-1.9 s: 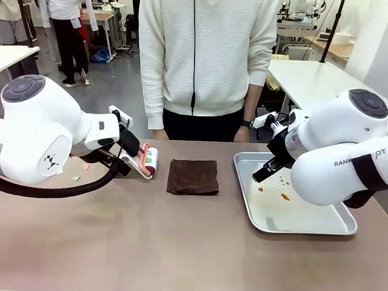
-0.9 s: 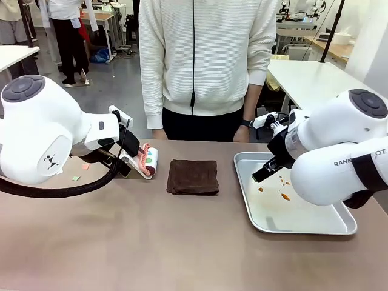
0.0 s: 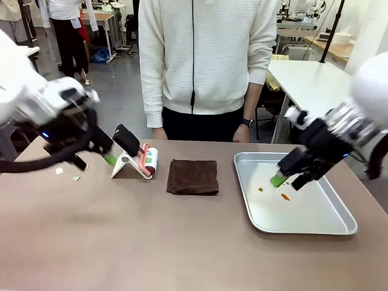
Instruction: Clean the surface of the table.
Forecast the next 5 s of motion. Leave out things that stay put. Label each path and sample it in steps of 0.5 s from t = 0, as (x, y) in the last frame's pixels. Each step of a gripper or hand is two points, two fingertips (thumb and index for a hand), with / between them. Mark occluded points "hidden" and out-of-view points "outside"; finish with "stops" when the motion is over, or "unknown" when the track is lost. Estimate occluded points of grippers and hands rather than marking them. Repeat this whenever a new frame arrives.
robot's left gripper: (117, 169)/(89, 172) (26, 101)/(10, 123) outside outside outside outside outside (79, 105)/(62, 124) (100, 127)/(82, 143) (102, 130)/(83, 145) (105, 129)/(87, 146)
robot's right gripper: (291, 189)/(270, 186) (350, 152)/(342, 130) outside outside outside outside outside (300, 157)/(283, 146) (248, 174)/(227, 156) (237, 177)/(217, 156) (235, 175)/(215, 154)

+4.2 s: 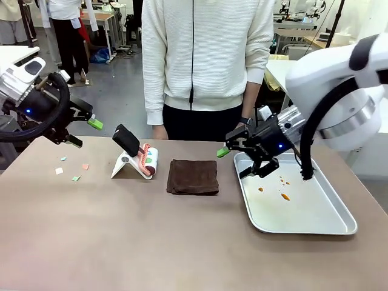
robot's left gripper: (102, 129)/(84, 145) (101, 130)/(83, 145) (115, 129)/(97, 146) (131, 129)/(113, 146) (137, 130)/(118, 146) (139, 130)/(120, 145) (135, 130)/(116, 146) (131, 138)/(126, 142) stops
robot's right gripper: (239, 176)/(219, 156) (237, 177)/(217, 156) (229, 172)/(208, 154) (216, 177)/(195, 165) (216, 180)/(193, 172) (219, 177)/(195, 172) (219, 175)/(195, 171) (215, 177)/(200, 174) (212, 176)/(201, 174) (206, 175)/(204, 175) (206, 175)/(204, 175)

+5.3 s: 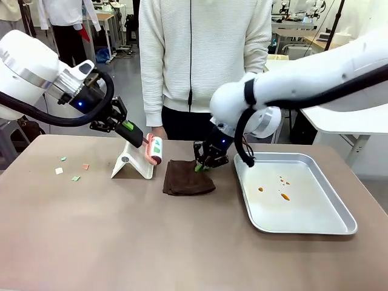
lint roller with black handle: (141, 142) (134, 126) (69, 129) (2, 144) hidden hidden hidden hidden hidden hidden hidden
brown cloth: (188, 178) (204, 161) (248, 166) (316, 149) (371, 165) (372, 168) (373, 169) (373, 169) (373, 169) (373, 169) (360, 166)
hand on the right: outside outside (232, 143)/(236, 152) (232, 143)/(236, 152) (231, 143)/(235, 152) (231, 143)/(235, 152) (229, 142)/(233, 150) (229, 128)/(229, 136) (252, 118)/(269, 132) (259, 116)/(282, 132) (259, 116)/(281, 131)
robot's left gripper: (133, 130)/(129, 134) (120, 113)/(118, 119) (56, 111)/(56, 118) outside outside outside outside stops
robot's right gripper: (199, 172)/(197, 171) (204, 147)/(203, 145) (247, 152)/(247, 149) (320, 133)/(321, 131) (381, 150)/(382, 147) (385, 155)/(386, 153) stops

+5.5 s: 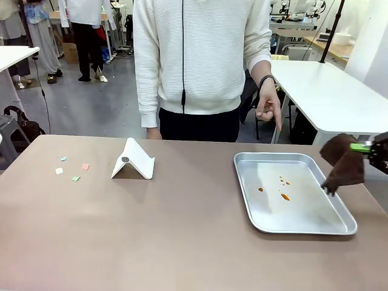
brown cloth: (343, 162) (318, 174) (301, 186) (290, 188) (278, 191) (269, 194) (274, 193) (281, 189) (280, 185) (279, 180) (305, 167)
hand on the left: (162, 144)/(157, 152) (161, 144)/(156, 152) (160, 144)/(155, 152) (153, 145)/(148, 154) (148, 147)/(143, 156) (147, 149)/(142, 158) (149, 148)/(144, 156) (158, 145)/(153, 153) (175, 143)/(169, 150) (193, 141)/(185, 147) (183, 141)/(176, 148)
hand on the right: (258, 115)/(279, 131) (255, 115)/(275, 131) (252, 116)/(271, 133) (241, 130)/(251, 138) (234, 141)/(237, 145) (229, 143)/(234, 150) (226, 143)/(232, 151) (229, 144)/(234, 152) (237, 145)/(241, 153) (245, 146)/(249, 155) (234, 145)/(238, 154)
robot's right gripper: (348, 151)/(348, 148) (320, 162)/(319, 160) (298, 177)/(297, 175) (280, 182)/(279, 181) (262, 184)/(261, 183) (252, 194)/(250, 194) (259, 193)/(257, 192) (272, 187)/(271, 186) (281, 183)/(280, 182) (275, 167)/(275, 165) (295, 148)/(295, 145)

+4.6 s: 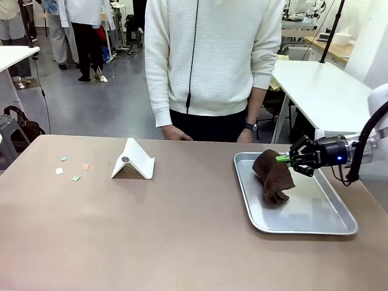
brown cloth: (274, 175) (313, 165) (351, 155) (381, 165) (376, 163) stops
hand on the left: (192, 140)/(184, 146) (180, 141)/(173, 148) (169, 141)/(162, 150) (163, 143)/(158, 152) stops
hand on the right: (238, 145)/(242, 154) (233, 145)/(237, 154) (228, 145)/(232, 153) (229, 145)/(233, 154) stops
robot's right gripper: (276, 164)/(275, 162) (303, 144)/(303, 141) (360, 139)/(361, 136) outside stops

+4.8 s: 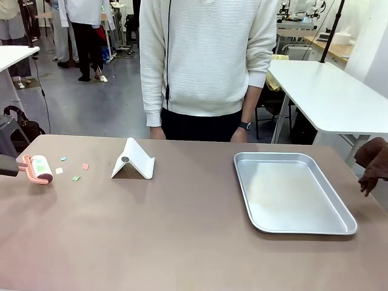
lint roller with black handle: (19, 168) (30, 167) (40, 167) (56, 164) (75, 160) (69, 154) (49, 151) (6, 150) hidden hidden (0, 150)
green paper scrap: (76, 178) (76, 178) (76, 178) hidden (97, 162) (93, 156) (73, 152) (31, 149) hidden hidden hidden
robot's left gripper: outside (5, 164)/(2, 170) (23, 159)/(20, 165) (41, 158)/(38, 163) (60, 154)/(57, 159) (62, 150)/(59, 156) (34, 135)/(33, 141) outside outside outside outside

